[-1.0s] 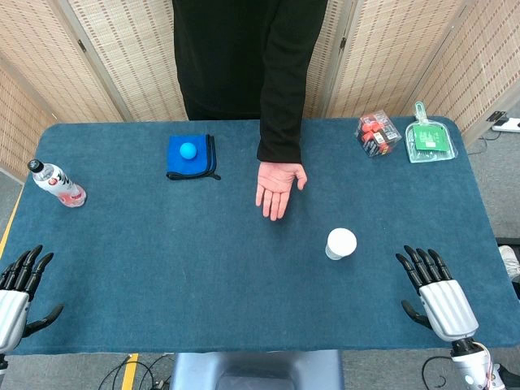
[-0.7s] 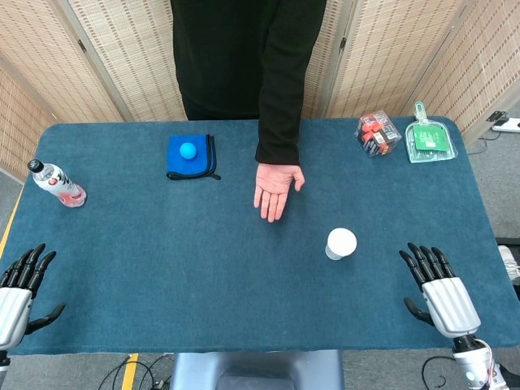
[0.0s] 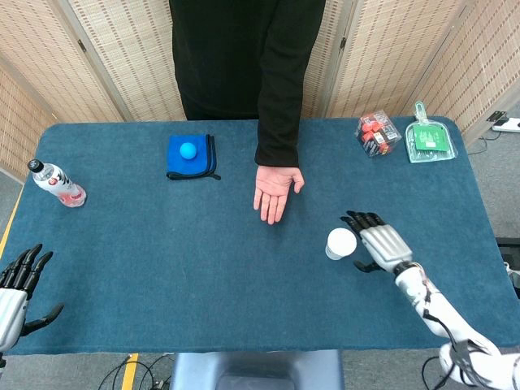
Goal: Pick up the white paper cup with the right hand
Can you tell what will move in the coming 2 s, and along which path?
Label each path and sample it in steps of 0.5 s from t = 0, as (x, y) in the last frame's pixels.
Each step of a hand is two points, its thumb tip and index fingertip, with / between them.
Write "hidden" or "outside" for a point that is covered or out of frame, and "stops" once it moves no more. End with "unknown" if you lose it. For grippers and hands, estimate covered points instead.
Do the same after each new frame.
white paper cup: (340, 244) (340, 244) (338, 244) (303, 213) (279, 195)
right robot hand: (354, 262)/(340, 218) (331, 259)/(316, 219) (328, 246)/(320, 231) (294, 219)/(285, 201) (270, 201)/(262, 184)

